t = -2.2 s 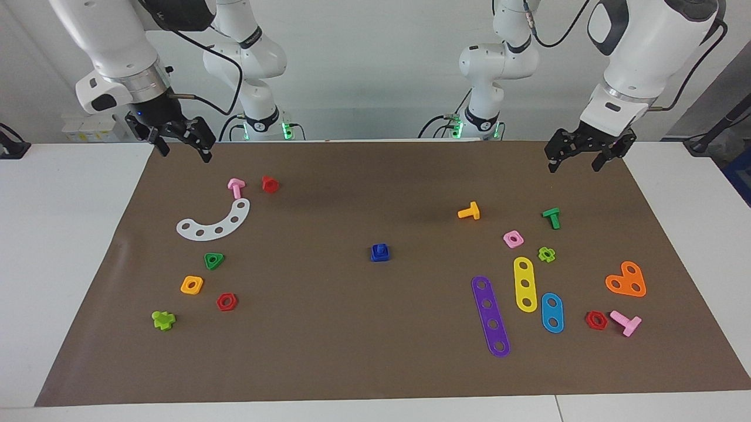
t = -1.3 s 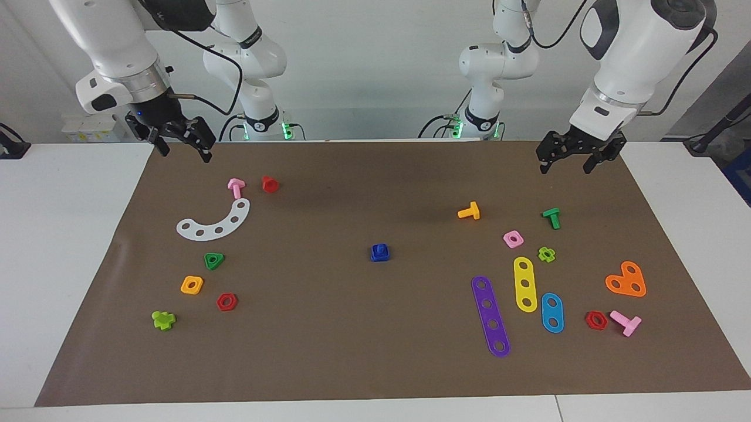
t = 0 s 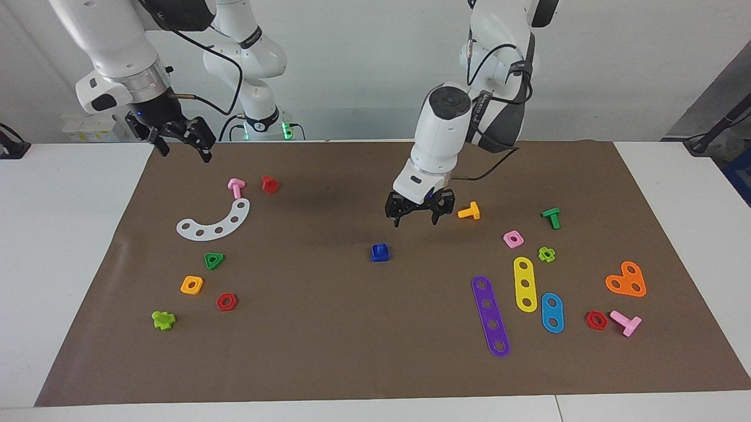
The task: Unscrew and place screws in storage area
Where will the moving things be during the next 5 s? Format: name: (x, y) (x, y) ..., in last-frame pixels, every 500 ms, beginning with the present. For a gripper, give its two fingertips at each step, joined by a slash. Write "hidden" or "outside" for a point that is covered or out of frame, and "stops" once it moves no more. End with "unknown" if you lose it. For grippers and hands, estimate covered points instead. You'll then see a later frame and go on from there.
robot's left gripper: (398, 224)/(433, 222) (374, 247)/(408, 245) (367, 248)/(398, 248) (366, 250)/(396, 250) (366, 253)/(394, 253) (367, 253)/(393, 253) (370, 253)/(391, 254) (372, 254)/(389, 254) (373, 253)/(389, 253) (374, 250)/(390, 250) (372, 247)/(388, 247)

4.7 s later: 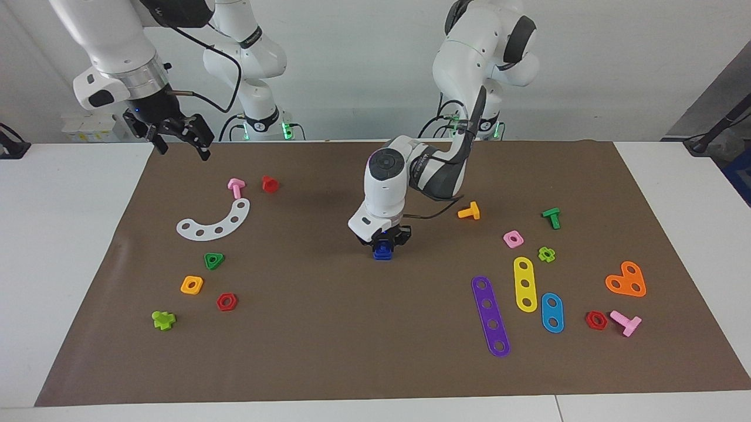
blue square nut: (384, 247) (384, 243) (419, 255) (459, 256) (474, 254) stops
robot's left gripper: (374, 250)/(390, 249) (374, 245)/(390, 244) (410, 256)/(428, 256) (465, 255)/(482, 257) (466, 252)/(481, 256) (475, 250)/(491, 254) (470, 250)/(495, 256) (496, 245)/(529, 251) (548, 224)/(583, 226) (574, 187)/(614, 186) (565, 184)/(604, 182)
robot's right gripper: (165, 151)/(205, 157) (167, 151)/(206, 157) (162, 158)/(204, 161) (169, 158)/(210, 162) (289, 196)/(326, 200) (353, 231)/(387, 231) (368, 243)/(394, 242) (371, 250)/(390, 248) stops

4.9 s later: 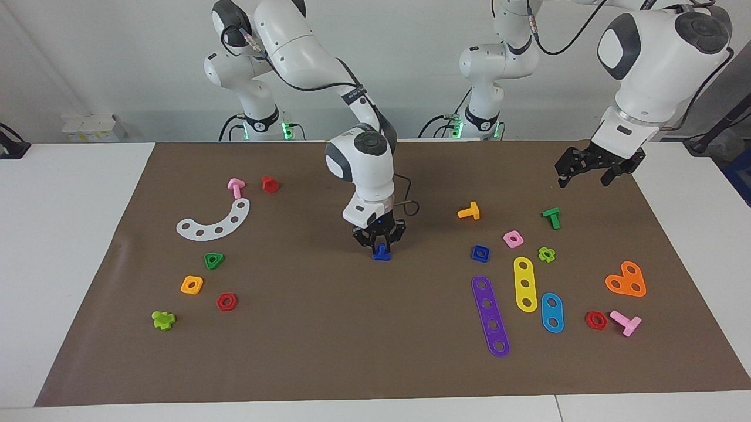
blue triangle-head screw: (380, 253) (380, 253) (380, 253) (365, 249) (289, 243) (236, 244) (234, 253) (235, 263) stops
robot's right gripper: (374, 253)/(388, 251) (374, 254)/(387, 252) (375, 253)/(385, 252) (373, 252)/(380, 251) (276, 236)/(284, 236) (226, 242)/(233, 242) (230, 251)/(237, 252) (231, 260)/(238, 261) (221, 259)/(245, 262) (177, 210)/(214, 215) (151, 148)/(191, 154)

